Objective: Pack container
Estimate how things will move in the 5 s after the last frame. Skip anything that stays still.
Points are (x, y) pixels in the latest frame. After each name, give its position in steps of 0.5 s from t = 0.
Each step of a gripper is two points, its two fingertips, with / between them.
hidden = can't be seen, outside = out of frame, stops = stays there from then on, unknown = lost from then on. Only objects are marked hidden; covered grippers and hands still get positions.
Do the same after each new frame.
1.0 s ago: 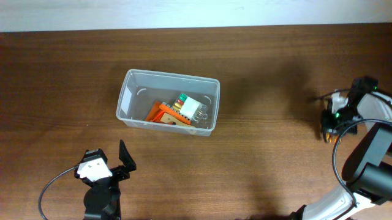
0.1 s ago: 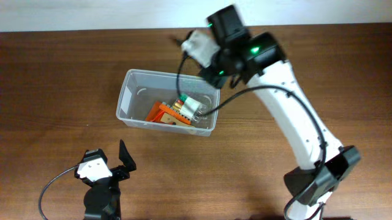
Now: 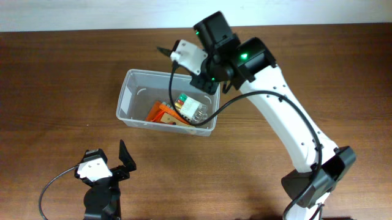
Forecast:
orange and black pliers: (178, 57) (175, 86) (174, 96) (178, 102) stops
robot's right gripper: (195, 74)/(196, 73) (188, 101)/(188, 100) (186, 107)/(188, 103) (182, 100)/(191, 84) (256, 51)/(286, 39) (279, 46)/(311, 41) (280, 46)/(312, 40) (334, 51)/(391, 39) (315, 133)/(365, 124) (288, 131)/(325, 128) (279, 133)/(311, 131)

